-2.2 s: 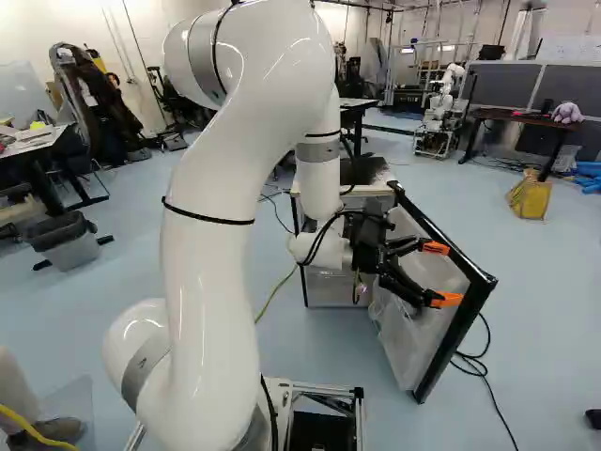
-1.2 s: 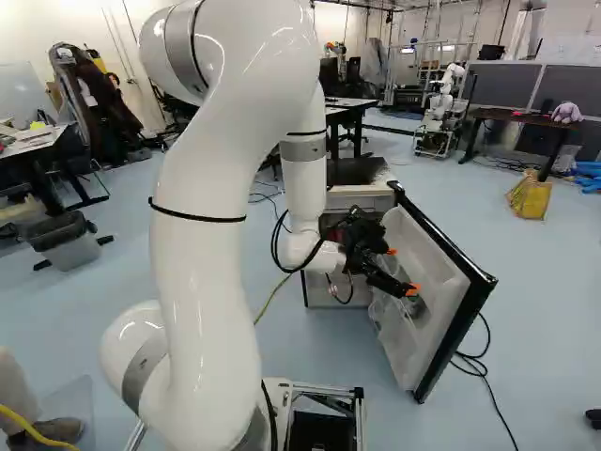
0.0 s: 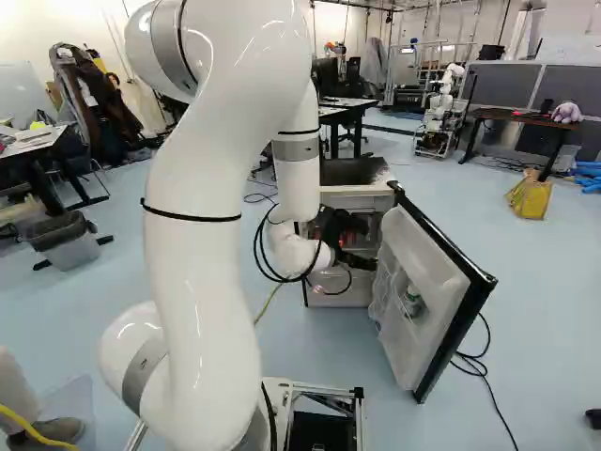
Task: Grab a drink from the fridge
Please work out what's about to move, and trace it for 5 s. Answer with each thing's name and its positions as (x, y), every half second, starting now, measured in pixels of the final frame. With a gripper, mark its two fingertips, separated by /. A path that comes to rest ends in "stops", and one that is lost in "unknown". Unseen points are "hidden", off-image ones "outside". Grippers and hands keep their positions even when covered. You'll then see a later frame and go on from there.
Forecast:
black gripper with orange fingertips: (344, 241)/(380, 262) (324, 240)/(362, 256) (316, 241)/(355, 255) (315, 244)/(354, 258) (314, 246)/(353, 260) (314, 247)/(352, 260) (315, 245)/(353, 257) (317, 242)/(353, 253) (318, 240)/(354, 250) stops

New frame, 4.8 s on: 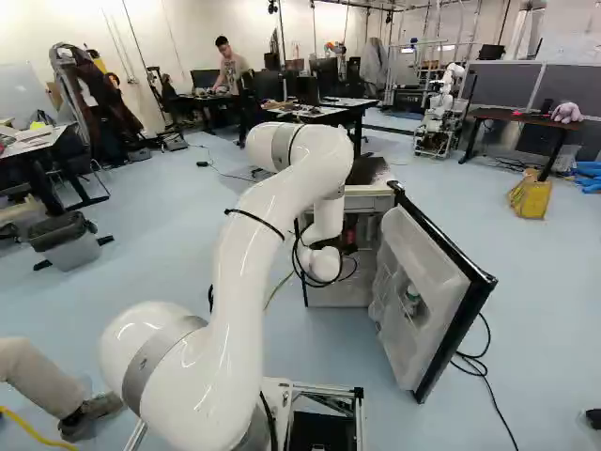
black gripper with orange fingertips: (320, 237)/(354, 246) (320, 236)/(353, 246) (319, 236)/(352, 245) (319, 236)/(351, 245) (318, 236)/(350, 245) (318, 236)/(350, 245) (319, 236)/(351, 245) (319, 234)/(351, 242) (320, 232)/(352, 238) stops

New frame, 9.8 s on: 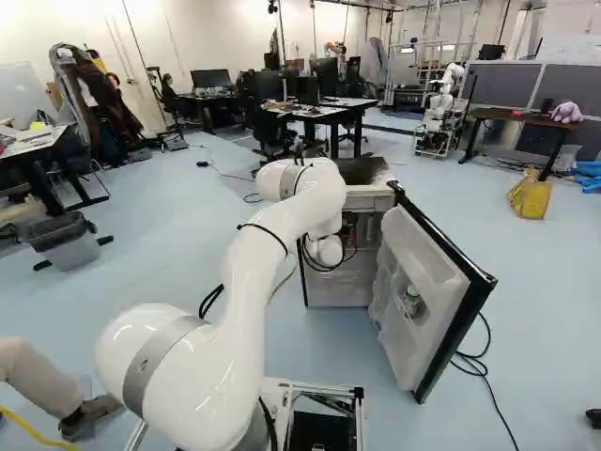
black gripper with orange fingertips: (322, 226)/(348, 230) (329, 227)/(346, 230) (331, 227)/(345, 230) (329, 227)/(343, 230) (327, 227)/(341, 230) (326, 227)/(340, 230) (324, 227)/(338, 230) (322, 227)/(336, 229) (319, 226)/(333, 229) stops

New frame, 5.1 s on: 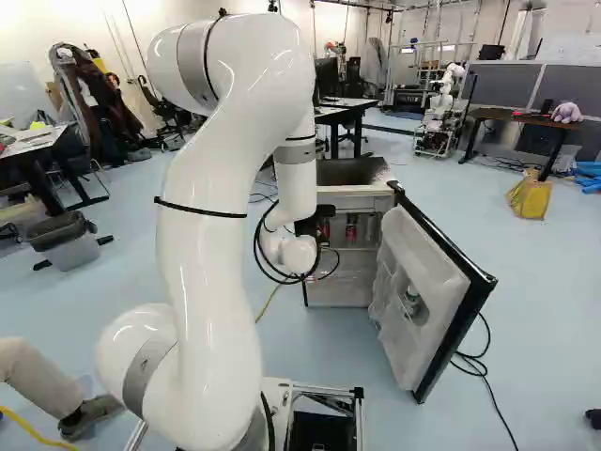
red soda can: (322, 232) (320, 232) (320, 232) (319, 231) (320, 230) (320, 228) (320, 223) (320, 218) (320, 211) (321, 205) (322, 195)
black gripper with orange fingertips: (314, 226)/(329, 229) (312, 226)/(328, 229) (311, 226)/(328, 229) (311, 224)/(328, 227) (311, 222)/(328, 224) (311, 219)/(328, 222) (311, 214)/(328, 217) (311, 209)/(328, 211) (311, 202)/(329, 204) (312, 195)/(330, 196) (313, 186)/(331, 188)

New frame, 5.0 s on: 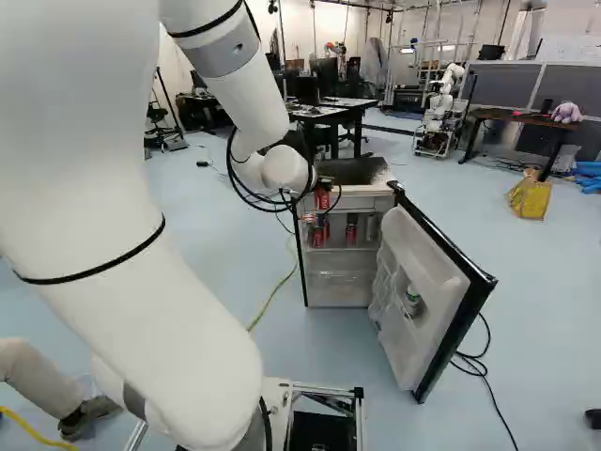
red soda can: (322, 195) (323, 188) (323, 180) (324, 173) (325, 169) (327, 165) (329, 165) (331, 170) stops
black gripper with orange fingertips: (313, 186)/(331, 188) (313, 179)/(331, 181) (314, 171)/(331, 173) (315, 165)/(332, 167) (316, 160)/(333, 162) (319, 157)/(335, 159) (321, 158)/(337, 160) (321, 162)/(339, 164) (317, 163)/(344, 166) (311, 165)/(348, 169) (309, 168)/(347, 172)

